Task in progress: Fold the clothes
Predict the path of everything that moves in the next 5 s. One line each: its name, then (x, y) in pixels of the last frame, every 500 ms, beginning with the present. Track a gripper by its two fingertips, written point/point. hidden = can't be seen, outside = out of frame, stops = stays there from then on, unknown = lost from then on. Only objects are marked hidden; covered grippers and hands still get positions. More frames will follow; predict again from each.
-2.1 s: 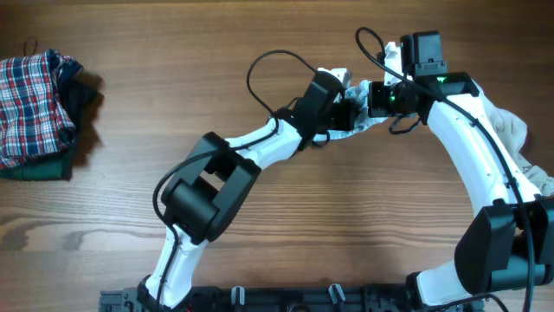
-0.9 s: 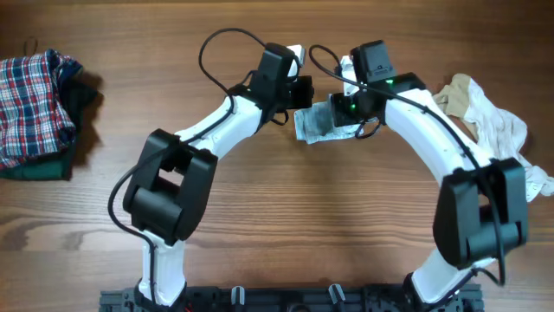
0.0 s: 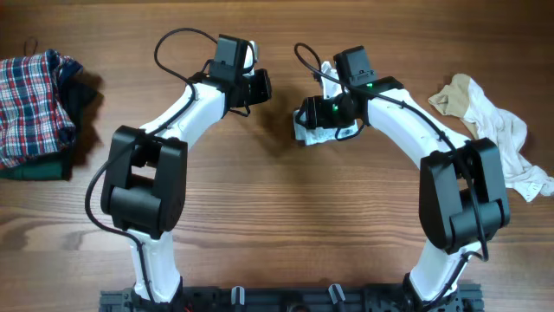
robot's left gripper: (269, 89)/(271, 89) (259, 73)/(259, 73) (321, 102)/(321, 102) (332, 114)/(332, 114) (314, 130)/(314, 130) (308, 120)/(308, 120) (300, 123)/(300, 123) (271, 104)/(300, 104) (293, 126)/(319, 127) (309, 125)/(309, 125) (304, 126)/(306, 126)
robot's right gripper: (298, 120)/(318, 119) (290, 116)/(310, 109) (364, 91)/(365, 91) (366, 102)/(366, 102) (366, 102)/(366, 102) (366, 103)/(367, 103) (374, 104)/(379, 105) (368, 103)/(402, 107) (370, 101)/(402, 105) (371, 103)/(401, 107) (353, 112)/(353, 112)

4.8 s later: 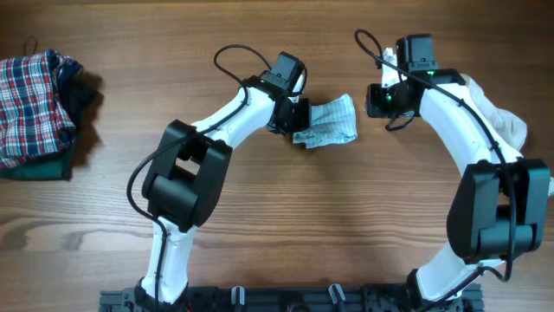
light blue striped garment: (326, 123) (325, 124) (329, 127) (323, 123) (310, 103) (203, 40) (87, 62) (20, 102) (19, 110) stops
robot's left gripper: (305, 126)/(306, 126) (304, 126)/(307, 125) (319, 131)/(325, 130) (307, 122)/(307, 122) (299, 106)/(300, 106) (210, 48)/(211, 47) (3, 65)/(4, 65) (27, 128)/(27, 127) (2, 128)/outside outside (47, 108)/(47, 108)
robot's right gripper: (370, 106)/(373, 106) (339, 131)/(339, 131) (339, 130)/(339, 130) (337, 129)/(337, 129) (366, 81)/(379, 80) (360, 78)/(401, 77) stops

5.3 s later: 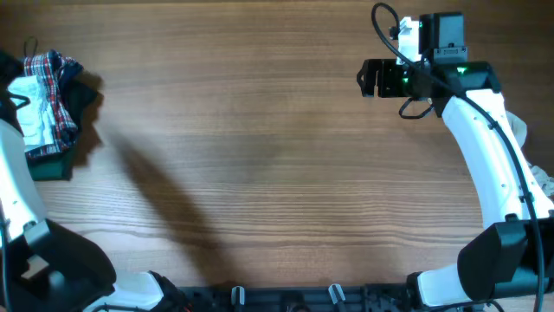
robot's left gripper: outside (2, 111)/(10, 100) (30, 69)/(38, 59) (151, 49)/(188, 29) stops
robot's right gripper: (360, 77)/(401, 76) (360, 77)/(401, 76) (360, 77)/(401, 76) (360, 77)/(401, 76) (360, 77)/(401, 76) (360, 77)/(401, 76) (425, 120)/(489, 106) (392, 162)/(443, 146) (385, 162)/(434, 147) (375, 166)/(420, 153) (373, 168)/(417, 156)

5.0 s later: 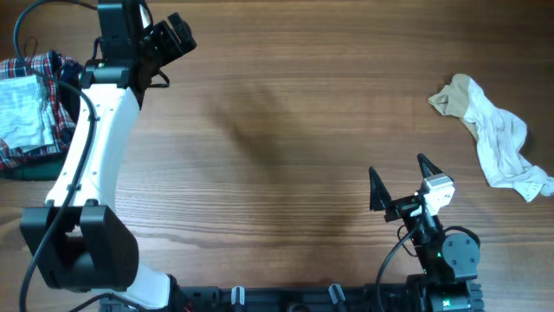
robot's left gripper: (151, 50)/(188, 30) (151, 50)/(188, 30) (108, 82)/(154, 58) (142, 174)/(181, 156) (149, 162)/(186, 153) (148, 170)/(188, 164) (143, 165)/(190, 167) (136, 166)/(184, 166) stops

